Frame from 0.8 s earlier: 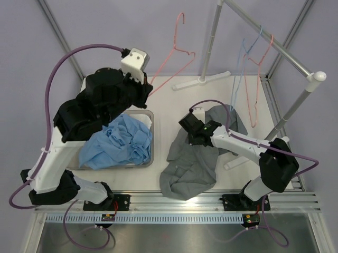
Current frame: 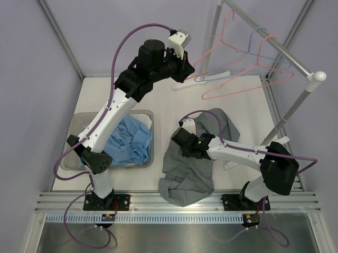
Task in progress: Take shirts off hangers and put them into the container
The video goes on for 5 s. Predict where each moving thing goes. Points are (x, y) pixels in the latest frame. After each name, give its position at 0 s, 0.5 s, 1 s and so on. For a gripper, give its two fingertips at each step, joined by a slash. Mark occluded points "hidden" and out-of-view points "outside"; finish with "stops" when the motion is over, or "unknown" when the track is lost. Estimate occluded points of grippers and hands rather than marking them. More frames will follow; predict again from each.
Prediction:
pink wire hanger: (221, 55) (233, 54) (237, 53) (238, 56) (240, 58) (242, 57) (244, 55) (243, 52) (243, 52) (245, 55) (243, 59)
blue wire hanger: (247, 63) (257, 66) (255, 64) (250, 68) (252, 70) (256, 68) (258, 66) (257, 66) (257, 65) (259, 66) (256, 69)
pink wire hanger: (253, 76) (258, 73) (255, 72) (255, 74) (260, 76) (264, 74) (265, 74) (261, 75) stops
grey shirt: (195, 156) (195, 156) (195, 156) (191, 153) (187, 148) (184, 143) (184, 142) (188, 139) (194, 136) (179, 121) (143, 88)
robot's left gripper: (194, 69)/(194, 69) (207, 62)/(207, 63) (201, 68)/(212, 74) (120, 78)/(143, 83) (137, 131)/(149, 143) (156, 129)/(163, 145) (164, 129)/(174, 146) (166, 116)/(183, 129) (184, 102)/(198, 109) (175, 111)/(175, 111) (118, 56)/(118, 56)
robot's right gripper: (188, 150)/(188, 150) (187, 150)/(187, 150) (188, 150)/(188, 150) (184, 143)/(184, 143) (164, 107)/(164, 107) (167, 111)/(167, 111) (166, 113)/(166, 113) (165, 117)/(165, 117) (178, 106)/(178, 106) (177, 110)/(196, 100) (210, 128)/(217, 124)

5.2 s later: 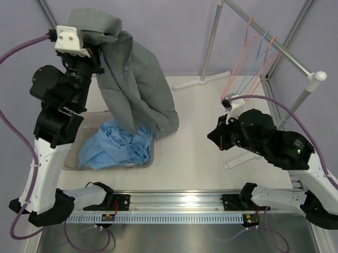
pink wire hanger: (242, 61) (238, 57) (238, 57) (239, 57) (236, 55) (237, 54) (238, 54) stops
blue wire hanger: (255, 70) (250, 71) (248, 70) (249, 71) (247, 70) (247, 68) (250, 67) (253, 67) (254, 67) stops
pink wire hanger: (260, 78) (256, 77) (257, 77) (258, 76) (255, 75) (254, 73) (256, 74) stops
grey shirt: (130, 76) (102, 76) (63, 80) (93, 110) (108, 116) (112, 117) (109, 121) (112, 130) (114, 136) (111, 135) (108, 135)
robot's left gripper: (96, 40)/(96, 40) (62, 30)/(62, 30) outside (77, 62)/(77, 62) (102, 79)/(102, 79) (124, 65)/(124, 65) (100, 90)/(100, 90) (106, 124)/(106, 124) (105, 139)/(105, 139) (103, 147)/(110, 133) (72, 153)/(81, 134)
robot's right gripper: (209, 135)/(209, 135) (200, 135)/(200, 135) (193, 138)/(193, 138) (197, 137)/(197, 137) (201, 138)/(201, 138) (201, 138)/(201, 138) (200, 139)/(200, 139) (201, 139)/(201, 139) (208, 137)/(208, 137) (211, 138)/(211, 138) (196, 143)/(212, 134)

